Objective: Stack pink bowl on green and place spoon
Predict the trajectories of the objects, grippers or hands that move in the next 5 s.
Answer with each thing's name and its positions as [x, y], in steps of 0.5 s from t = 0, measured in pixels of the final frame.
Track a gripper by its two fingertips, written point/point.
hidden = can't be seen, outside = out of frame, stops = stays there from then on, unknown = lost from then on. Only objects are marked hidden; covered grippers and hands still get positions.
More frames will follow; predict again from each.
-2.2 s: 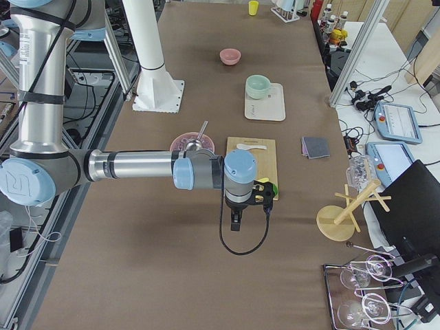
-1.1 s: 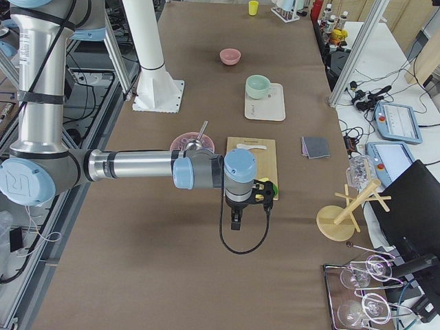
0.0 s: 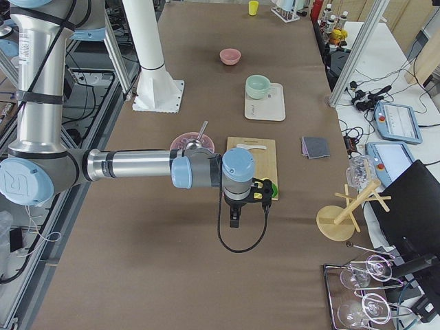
robot's left gripper: outside outside outside outside [251, 9]/[251, 12] [253, 19]/[252, 21] [244, 34]/[244, 38] [234, 44]/[234, 48] [231, 49]/[231, 52] stops
robot's right gripper: [237, 198]/[235, 222] [237, 197]/[235, 222] [237, 197]/[236, 221] [239, 195]/[237, 220] [241, 193]/[240, 217] [243, 189]/[243, 213] [246, 186]/[247, 209] [247, 184]/[248, 207] [249, 181]/[251, 204] [253, 178]/[256, 200] [257, 172]/[259, 195]

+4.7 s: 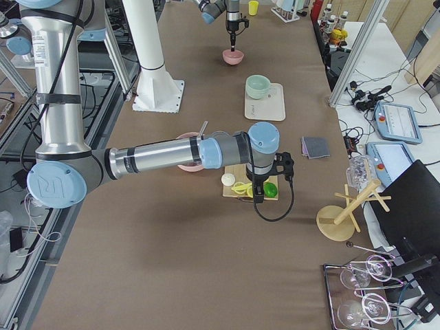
small pink bowl: [233, 57] [239, 54] [245, 51] [251, 48] [255, 48] [258, 49] [258, 50] [261, 54] [263, 59] [262, 67] [261, 75]
white spoon: hidden hidden hidden [250, 146] [250, 146] [250, 147] [250, 148] [253, 143] [256, 137] [257, 135] [258, 132]
robot's left gripper: [231, 52]/[231, 52] [234, 47]/[234, 47] [244, 44]/[245, 44] [249, 43]/[249, 43] [252, 43]/[252, 43] [253, 45]/[254, 45] [254, 46]/[254, 46] [255, 46]/[255, 46] [259, 57]/[259, 57] [258, 67]/[258, 67] [257, 71]/[257, 71]
robot's right gripper: [254, 177]/[257, 199] [261, 167]/[263, 188] [265, 146]/[266, 164] [268, 134]/[270, 150] [260, 137]/[262, 151] [257, 142]/[259, 155] [257, 148]/[258, 153] [259, 145]/[259, 146] [264, 138]/[265, 139] [266, 134]/[266, 136] [266, 133]/[266, 135]

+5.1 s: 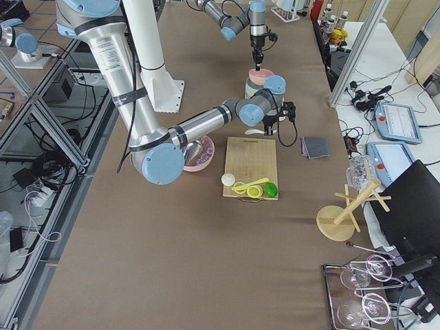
white spoon: [258, 131] [258, 131] [258, 131] [259, 130] [259, 127] [261, 110] [262, 93] [262, 88] [261, 83] hidden hidden
robot's left gripper: [257, 71]/[257, 71] [255, 73]/[255, 73] [254, 74]/[254, 74] [254, 74]/[254, 74] [253, 71]/[256, 74] [256, 62]/[261, 65] [257, 47]/[259, 50] [256, 43]/[258, 47] [256, 43]/[258, 48] [256, 43]/[258, 47] [262, 26]/[262, 32]
robot's right gripper: [266, 133]/[266, 135] [266, 133]/[267, 134] [266, 133]/[267, 134] [266, 132]/[267, 134] [266, 132]/[267, 133] [272, 106]/[272, 108] [271, 79]/[270, 80] [267, 77]/[267, 78] [268, 76]/[267, 80] [269, 70]/[266, 84] [269, 89]/[269, 103]

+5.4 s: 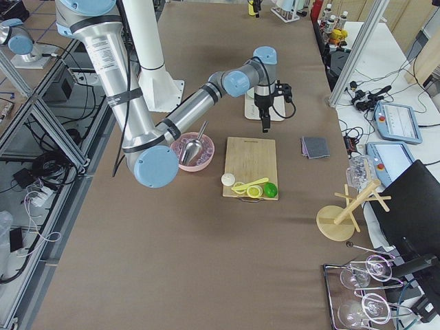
robot's left gripper: [258, 12]/[256, 18] [252, 8]/[250, 14] [248, 5]/[248, 12] outside/[250, 6] outside/[249, 2] outside/[249, 0] outside/[249, 0] outside/[249, 1] stops
robot's right gripper: [262, 118]/[266, 132] [243, 168]/[247, 187] [227, 197]/[227, 221] [232, 219]/[231, 244] [240, 220]/[238, 245] [240, 218]/[239, 243] [240, 217]/[238, 243] [240, 217]/[238, 243] [239, 217]/[237, 242] [240, 216]/[238, 242] [241, 214]/[240, 240]

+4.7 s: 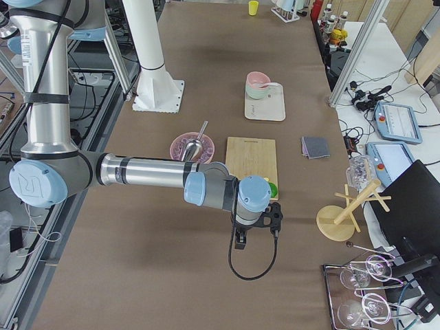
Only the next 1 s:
robot's right gripper: [240, 216]/[238, 241] [243, 211]/[241, 237] [246, 204]/[244, 230]

